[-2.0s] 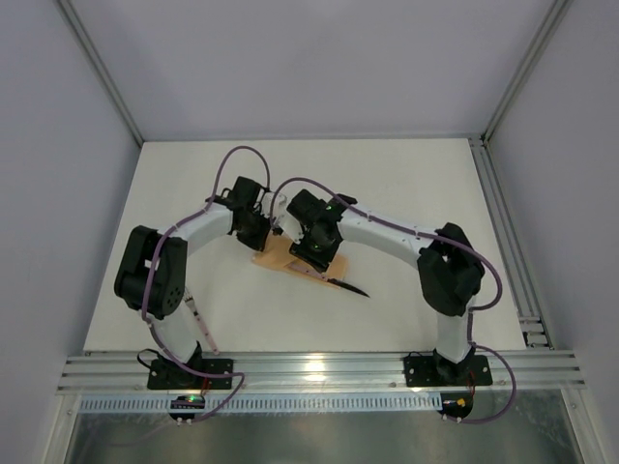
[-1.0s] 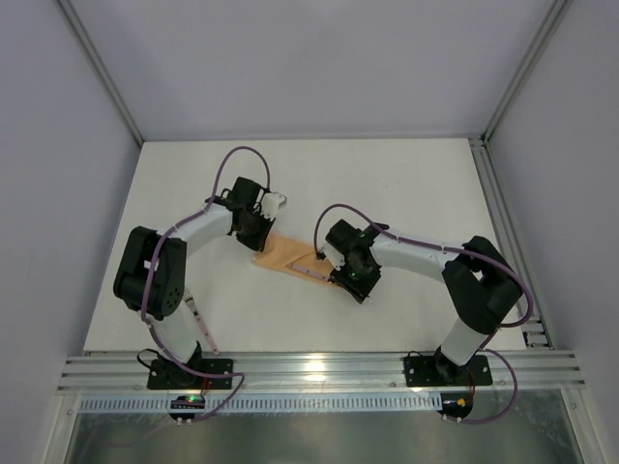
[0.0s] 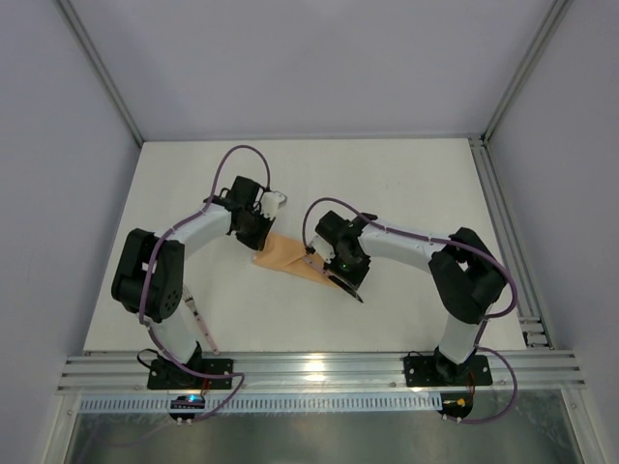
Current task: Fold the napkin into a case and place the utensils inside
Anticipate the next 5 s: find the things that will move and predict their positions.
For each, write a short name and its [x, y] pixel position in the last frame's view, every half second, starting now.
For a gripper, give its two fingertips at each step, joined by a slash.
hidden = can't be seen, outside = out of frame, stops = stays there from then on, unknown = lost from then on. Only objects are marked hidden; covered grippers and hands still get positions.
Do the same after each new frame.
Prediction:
pink-handled knife: [334, 279] [334, 279] [334, 279] [334, 279] [332, 278] [325, 274] [314, 271] [309, 268] stops
robot's left gripper: [263, 248]/[263, 248] [262, 247]/[264, 248] [254, 242]/[259, 245] [253, 249]/[257, 252] [255, 250]/[256, 251] [256, 250]/[257, 251] [255, 250]/[256, 251] [249, 247]/[255, 250] [241, 246]/[248, 250] [242, 252]/[249, 255] [248, 255]/[249, 255]
robot's right gripper: [355, 288]/[356, 287] [346, 274]/[350, 266] [320, 269]/[326, 261] [315, 273]/[320, 266] [319, 273]/[320, 272] [310, 271]/[310, 269] [300, 270]/[300, 268] [294, 269]/[296, 261] [308, 272]/[312, 262] [320, 275]/[323, 267] [320, 271]/[321, 267]

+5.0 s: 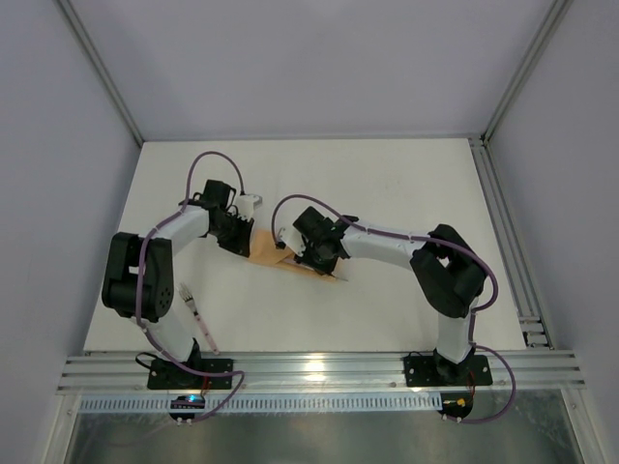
pink-handled knife: [309, 268] [298, 264] [292, 262] stops
pink-handled fork: [198, 318] [198, 318] [198, 318] [198, 318] [199, 318] [200, 315] [197, 293] [205, 262] [250, 240] [319, 246] [328, 256]
robot's left gripper: [248, 255]/[249, 255] [248, 254]/[249, 254] [248, 254]/[249, 254] [231, 240]/[244, 246] [180, 290]/[204, 299] [184, 310]/[204, 318] [190, 303]/[193, 304] [214, 239]/[216, 239] [236, 223]/[238, 224] [336, 247]/[336, 250] [346, 259]/[346, 261]
robot's right gripper: [321, 272]/[322, 268] [309, 266]/[310, 262] [305, 265]/[306, 261] [306, 266]/[310, 250] [311, 234]/[325, 217] [321, 249]/[335, 232] [322, 246]/[337, 230] [325, 241]/[340, 225] [321, 233]/[337, 216] [399, 198]/[422, 194] [398, 213]/[420, 210]

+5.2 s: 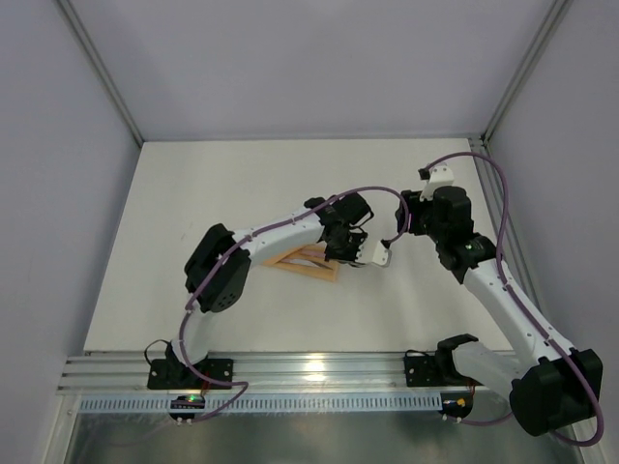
pink-handled fork: [327, 258] [324, 260] [320, 263] [319, 264] [319, 264] [319, 264] [315, 261] [303, 256] [292, 254] stops
robot's left gripper: [345, 262]/[344, 264] [337, 262]/[336, 264] [329, 257]/[325, 269] [324, 241]/[325, 253] [244, 225]/[253, 229] [254, 234]/[256, 235] stops
robot's right gripper: [397, 214]/[420, 211] [388, 221]/[409, 217] [375, 245]/[387, 247] [367, 262]/[373, 264] [356, 269]/[362, 271] [352, 271]/[354, 272] [351, 270]/[351, 270] [339, 264]/[339, 264] [325, 261]/[325, 261] [316, 256]/[325, 258] [338, 246]/[352, 248]

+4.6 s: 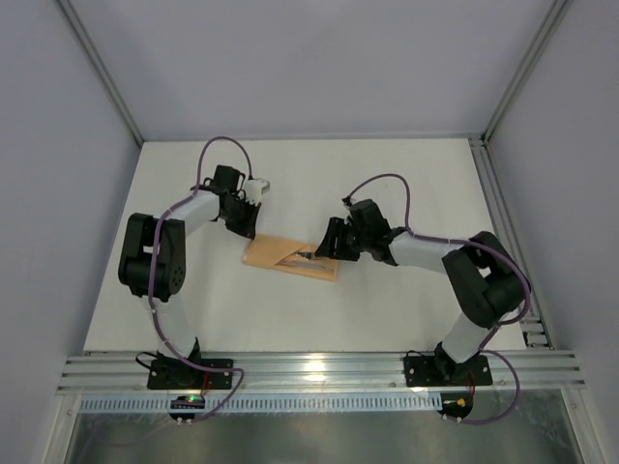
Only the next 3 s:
orange folded napkin: [290, 257] [290, 258] [289, 253] [283, 227] [280, 210] stops
pink-handled knife: [287, 263] [287, 263] [286, 259] [282, 231] [279, 213] stops
pink-handled fork: [288, 252] [288, 253] [287, 249] [282, 224] [279, 208] stops
robot's left gripper: [255, 237]/[255, 237] [254, 235]/[254, 235] [252, 238]/[252, 238] [239, 226]/[239, 226] [237, 213]/[240, 213] [211, 198]/[240, 200] [151, 219]/[186, 219]
robot's right gripper: [317, 254]/[330, 256] [340, 257]/[354, 259] [335, 260]/[336, 261] [318, 212]/[318, 212] [311, 194]/[315, 195] [322, 171]/[346, 179] [418, 167]/[445, 180]

